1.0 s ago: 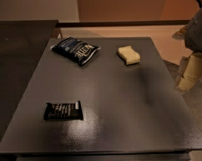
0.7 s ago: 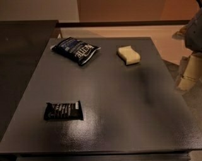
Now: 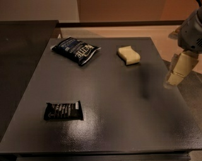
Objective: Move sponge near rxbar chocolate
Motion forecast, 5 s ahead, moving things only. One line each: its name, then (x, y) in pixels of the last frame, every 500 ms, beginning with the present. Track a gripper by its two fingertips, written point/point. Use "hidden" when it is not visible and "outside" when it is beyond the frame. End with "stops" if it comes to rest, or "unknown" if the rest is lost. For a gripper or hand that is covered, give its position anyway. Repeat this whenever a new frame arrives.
yellow sponge: (129, 56) (129, 56) (129, 56) (129, 56) (129, 56) (129, 56) (128, 55) (128, 54) (127, 53) (120, 59) (113, 66)
robot gripper: (168, 86)/(169, 36) (152, 79)/(162, 37) (141, 74)/(154, 41) (134, 71)/(148, 44) (129, 69)/(143, 45) (127, 67)/(141, 46) (128, 65)/(138, 48) (128, 63)/(135, 51) (129, 61)/(133, 53) (124, 68)/(126, 59) (119, 74)/(120, 65)

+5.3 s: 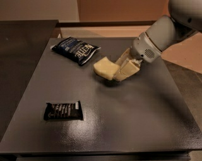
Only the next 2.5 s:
yellow sponge: (108, 70) (99, 79) (91, 84) (87, 88) (86, 90) (85, 92)
robot gripper: (116, 79)/(116, 68) (108, 87)/(107, 76) (101, 93)/(99, 80) (96, 97)/(94, 81) (95, 101)/(92, 80) (94, 105)/(91, 78)

